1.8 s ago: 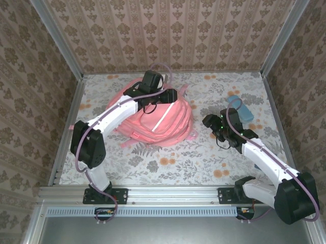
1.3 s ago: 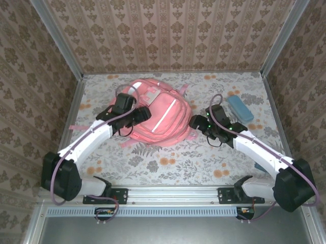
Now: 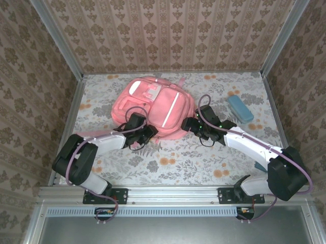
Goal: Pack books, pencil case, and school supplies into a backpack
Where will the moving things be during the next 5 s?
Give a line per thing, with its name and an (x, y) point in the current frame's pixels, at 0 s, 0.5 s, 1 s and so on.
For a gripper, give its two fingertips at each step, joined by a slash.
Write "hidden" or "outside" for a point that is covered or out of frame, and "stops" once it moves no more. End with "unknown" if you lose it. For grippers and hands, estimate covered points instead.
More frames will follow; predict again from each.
pink backpack: (153, 107) (154, 107) (156, 106) (157, 106) (162, 104) (163, 104) (163, 104) (162, 104) (159, 105) (156, 106) (155, 106)
robot's left gripper: (154, 135)/(157, 131) (147, 133)/(152, 127) (132, 133)/(136, 128) (137, 129)/(137, 128) (146, 125)/(146, 125) (148, 125)/(148, 125) (147, 126)/(147, 126) (145, 127)/(145, 127) (133, 124)/(135, 123) (133, 130)/(140, 122) (146, 134)/(153, 126)
robot's right gripper: (185, 125)/(197, 130) (173, 129)/(186, 130) (163, 138)/(175, 137) (163, 138)/(175, 137) (168, 140)/(176, 138) (170, 133)/(177, 132) (175, 131)/(177, 131) (191, 131)/(192, 131) (182, 136)/(190, 133) (176, 140)/(183, 136) (177, 136)/(180, 135)

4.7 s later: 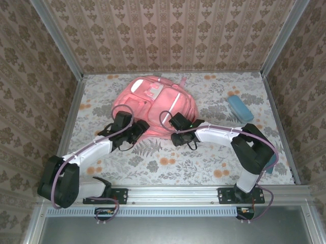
pink backpack: (155, 106) (154, 106) (152, 106) (150, 106) (149, 107) (150, 106) (160, 107) (171, 108) stops
robot's left gripper: (141, 134)/(148, 126) (147, 134)/(153, 126) (152, 136)/(157, 129) (152, 134)/(153, 133) (149, 134)/(149, 134) (140, 128)/(141, 127) (143, 123)/(147, 120) (141, 131)/(146, 126) (148, 133)/(151, 130) (146, 133)/(146, 133) (143, 129)/(143, 129)
robot's right gripper: (176, 139)/(182, 136) (178, 136)/(179, 135) (165, 139)/(166, 138) (170, 138)/(171, 138) (184, 131)/(184, 131) (164, 141)/(165, 141) (155, 146)/(155, 146) (153, 144)/(153, 144) (154, 145)/(154, 145) (170, 144)/(170, 144) (179, 138)/(179, 138)

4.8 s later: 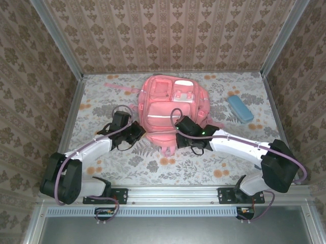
pink backpack: (172, 109) (170, 108) (167, 107) (167, 107) (167, 107) (167, 107) (167, 107) (167, 107) (167, 108) (165, 108) (164, 109)
robot's left gripper: (145, 131)/(145, 131) (131, 131)/(136, 124) (142, 129)/(146, 123) (142, 134)/(146, 127) (143, 135)/(145, 130) (147, 134)/(147, 134) (148, 133)/(148, 133) (148, 131)/(148, 131) (145, 130)/(145, 130) (141, 129)/(141, 129) (140, 132)/(140, 131)
robot's right gripper: (182, 137)/(182, 137) (165, 138)/(166, 138) (158, 139)/(158, 139) (158, 140)/(158, 140) (158, 141)/(158, 141) (156, 145)/(156, 145) (156, 146)/(156, 146) (166, 142)/(167, 142) (179, 138)/(179, 138) (190, 131)/(190, 131) (196, 126)/(197, 126)

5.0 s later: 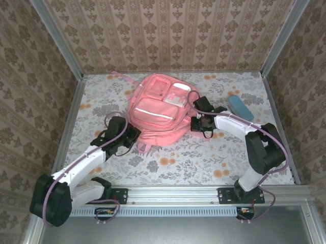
robot's left gripper: (140, 131)/(140, 131) (135, 125)/(146, 118) (144, 115)/(161, 115) (145, 107)/(163, 110) (158, 108)/(173, 117) (170, 117)/(179, 128) (171, 116)/(178, 129) (174, 120)/(176, 127) (171, 118)/(171, 119) (168, 118)/(168, 118) (168, 118)/(168, 118)
robot's right gripper: (196, 127)/(197, 127) (195, 121)/(208, 122) (183, 131)/(193, 138) (174, 135)/(176, 137) (188, 130)/(194, 133) (203, 119)/(213, 126) (203, 119)/(213, 126) (203, 119)/(213, 126) (197, 110)/(206, 116) (188, 104)/(195, 109) (186, 104)/(191, 109)

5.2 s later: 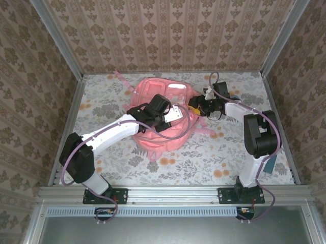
robot's left gripper: (168, 118)/(168, 118) (168, 118)/(168, 118) (168, 118)/(168, 118) (171, 118)/(172, 118) (172, 117)/(172, 117) (174, 115)/(174, 115) stops
robot's right gripper: (187, 105)/(192, 109) (190, 107)/(192, 109) (193, 106)/(193, 106) (191, 116)/(191, 116) (185, 122)/(185, 122) (189, 118)/(196, 120) (185, 122)/(189, 121) (185, 121)/(188, 121) (184, 124)/(185, 124) (177, 128)/(177, 128) (175, 126)/(175, 126)

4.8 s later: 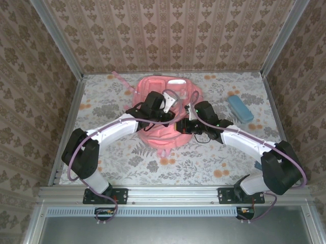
robot's left gripper: (174, 113)/(174, 113) (175, 110)/(175, 110) (173, 112)/(173, 112) (167, 109)/(172, 112) (160, 119)/(168, 118) (168, 122)/(173, 122) (165, 124)/(171, 123) (167, 124)/(168, 124) (164, 126)/(164, 126) (165, 124)/(165, 124) (165, 127)/(165, 127)
robot's right gripper: (175, 127)/(175, 127) (179, 124)/(185, 125) (181, 110)/(186, 115) (176, 111)/(177, 112) (170, 109)/(171, 110) (170, 110)/(171, 110) (170, 110)/(170, 111) (171, 111)/(171, 112) (177, 114)/(178, 115) stops

